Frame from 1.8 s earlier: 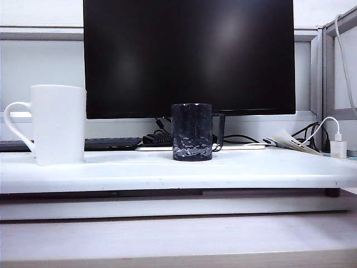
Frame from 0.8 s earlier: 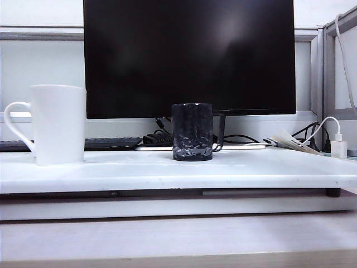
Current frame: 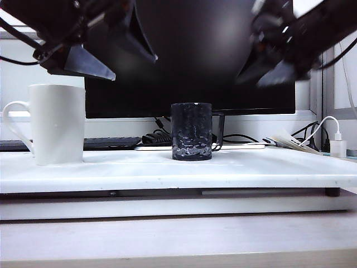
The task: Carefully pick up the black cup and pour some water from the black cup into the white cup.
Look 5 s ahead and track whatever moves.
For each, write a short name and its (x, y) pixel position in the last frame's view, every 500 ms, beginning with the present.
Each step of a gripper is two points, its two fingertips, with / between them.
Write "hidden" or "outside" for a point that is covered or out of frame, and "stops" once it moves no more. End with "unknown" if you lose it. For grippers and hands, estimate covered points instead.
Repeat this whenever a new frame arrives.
black cup: (195, 132) (195, 132) (194, 131) (196, 131) (201, 131) (185, 58) (150, 26) (125, 48) (111, 56) (106, 62) (105, 61)
robot's left gripper: (117, 76)/(154, 60) (110, 71)/(149, 56) (108, 77)/(147, 64) (105, 81)/(144, 70) (98, 80)/(138, 73) (39, 24)/(81, 17) (18, 50)/(57, 35) (18, 84)/(58, 71) (18, 75)/(59, 64) (13, 81)/(55, 70) (11, 81)/(53, 71)
robot's right gripper: (235, 81)/(257, 87) (224, 121)/(245, 124) (211, 123)/(231, 127) (213, 127)/(221, 128) (216, 126)/(218, 127) (220, 42)/(222, 43) (163, 22)/(165, 23) (141, 49)/(143, 50) (121, 39)/(123, 39) (119, 46)/(121, 46) (113, 40)/(115, 40)

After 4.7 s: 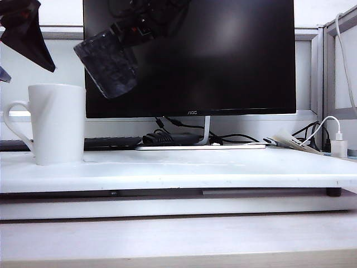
black cup: (107, 64) (104, 59) (102, 60) (103, 60) (102, 58) (100, 57) (101, 56) (101, 54) (100, 53) stops
robot's right gripper: (120, 47)/(122, 46) (112, 38)/(114, 37) (112, 39)/(113, 38) (110, 37)/(112, 35) (106, 34)/(108, 32) (104, 32)/(106, 30) (103, 31)/(104, 29) (101, 27)/(102, 25) (99, 26)/(100, 24) stops

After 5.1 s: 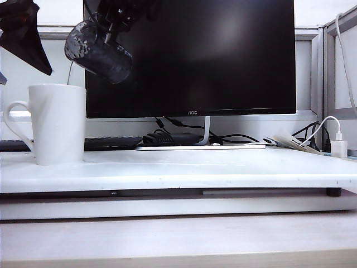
black cup: (99, 51) (89, 33) hidden hidden hidden (211, 119) (202, 131) (200, 131) (197, 131) stops
robot's left gripper: (7, 83)/(50, 74) (7, 83)/(50, 74) (27, 48)/(65, 30) outside (145, 40)/(182, 10) (157, 72)/(194, 48) (141, 91)/(177, 74) (137, 100)/(173, 85) (137, 100)/(173, 85) (119, 63)/(156, 45) outside
robot's right gripper: (98, 24)/(99, 22) (102, 17)/(104, 16) outside outside (251, 60)/(254, 60) (234, 117)/(237, 117) (226, 127)/(228, 127) (224, 129)/(226, 129) (221, 132)/(233, 133) (227, 95)/(247, 96) outside

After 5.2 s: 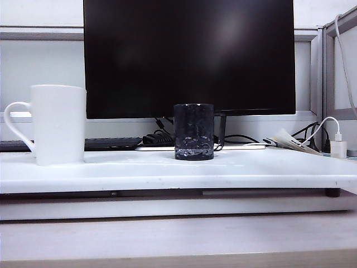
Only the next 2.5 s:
robot's left gripper: outside outside outside/(7, 48) outside/(14, 113) outside outside
robot's right gripper: outside outside (327, 35)/outside (327, 99)/outside outside outside

